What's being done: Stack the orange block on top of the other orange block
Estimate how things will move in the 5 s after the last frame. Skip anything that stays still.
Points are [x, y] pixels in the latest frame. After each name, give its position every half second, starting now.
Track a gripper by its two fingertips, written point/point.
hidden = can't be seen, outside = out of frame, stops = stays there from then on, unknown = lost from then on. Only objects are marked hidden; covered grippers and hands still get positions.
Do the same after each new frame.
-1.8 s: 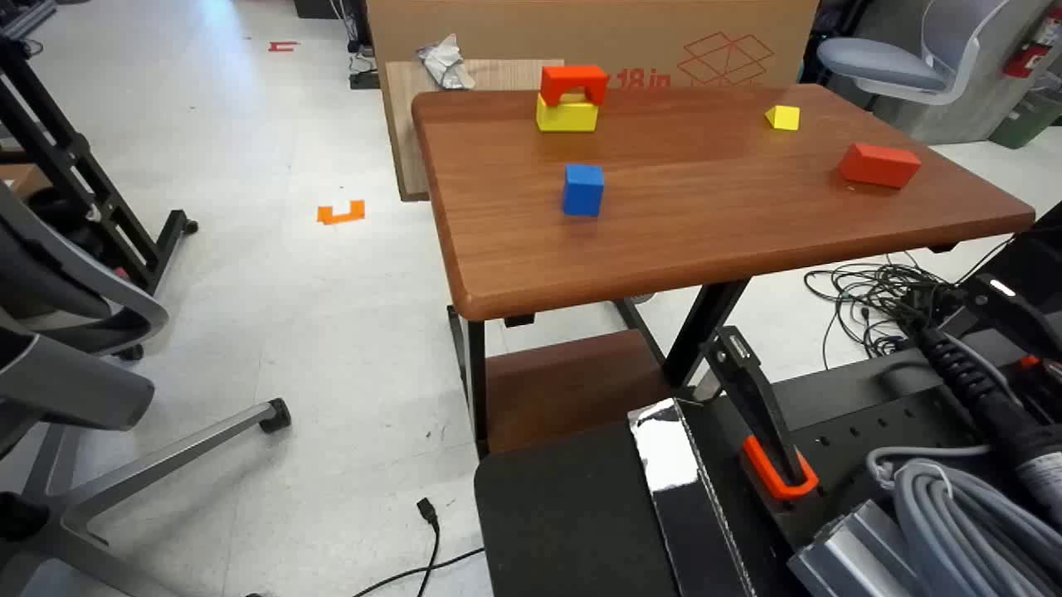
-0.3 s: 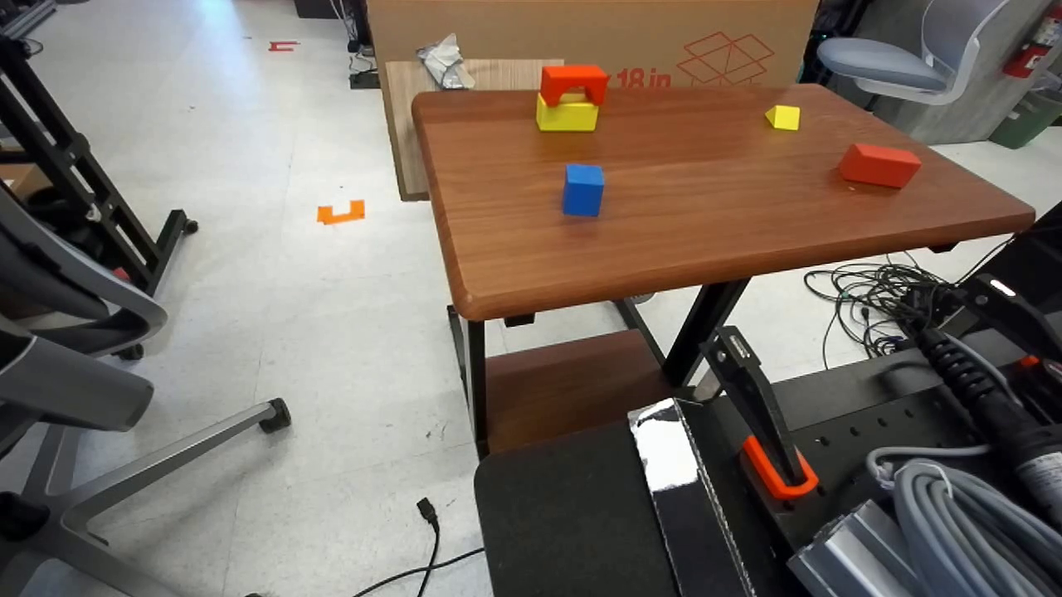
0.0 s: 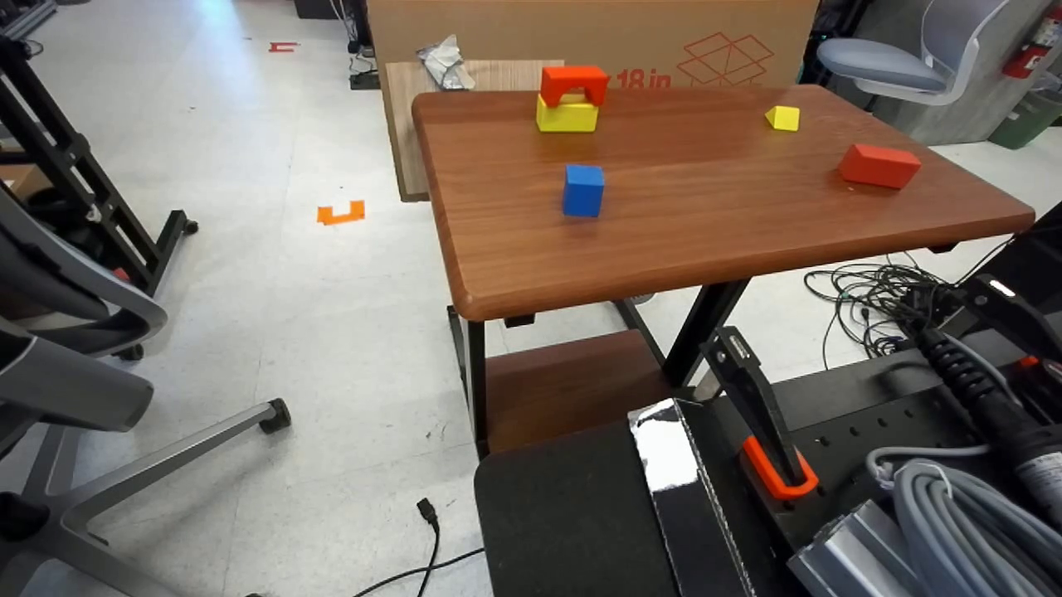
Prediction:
gripper: outside outside outside outside/[999, 22] [1045, 102]/[948, 111] [1034, 135]/[939, 144] [1026, 145]/[933, 153] [968, 146]/[880, 143] [954, 141]/[869, 140] [936, 144]/[855, 148] [924, 157]/[846, 164]

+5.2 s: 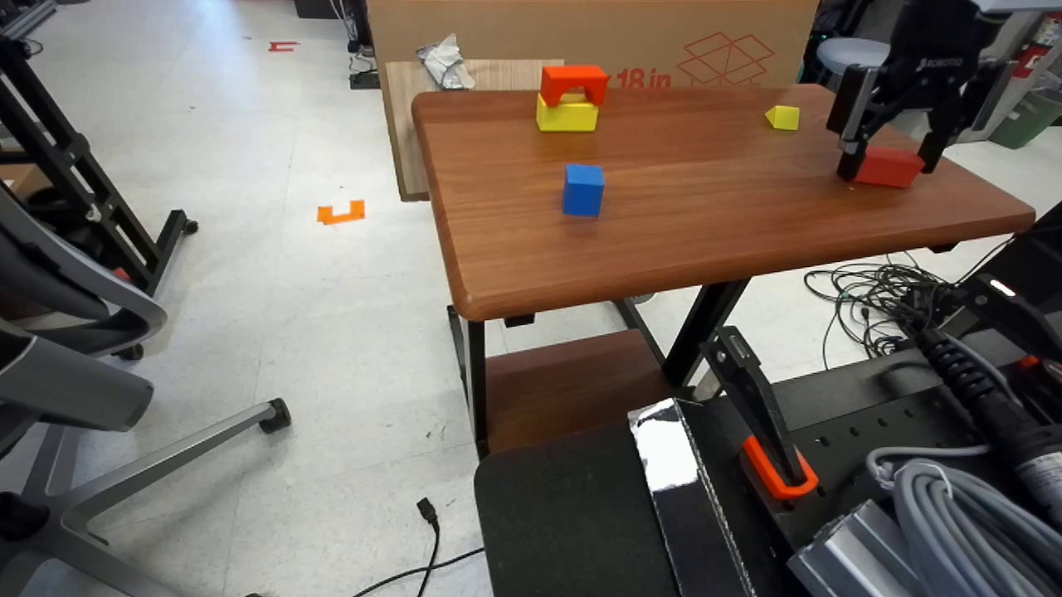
orange rectangular block: [884, 166] [891, 155] [878, 78] [823, 5] hidden hidden hidden [613, 1] [599, 6] [589, 18] [589, 33]
gripper: [920, 169]/[847, 175] [911, 167]/[855, 171] [899, 92]/[840, 96] [852, 3]/[790, 5] outside outside outside [645, 2]/[583, 4] [625, 13]/[565, 16] [617, 27]/[557, 32] [618, 44]/[560, 51]

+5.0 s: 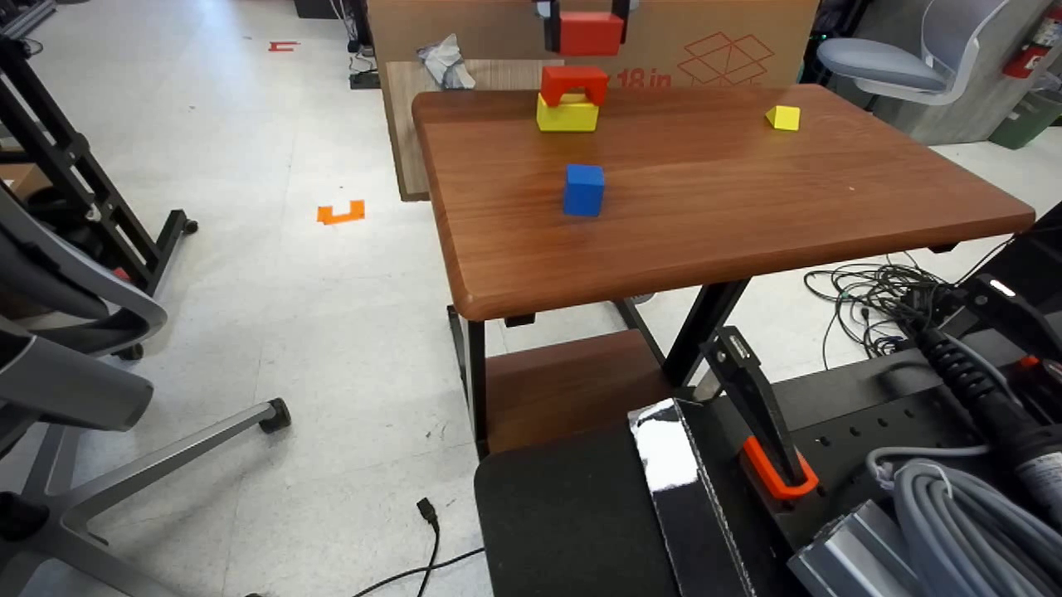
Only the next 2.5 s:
gripper: [618, 44]/[560, 51] [611, 51]/[554, 58] [614, 57]/[558, 65] [619, 55]/[550, 65] outside outside

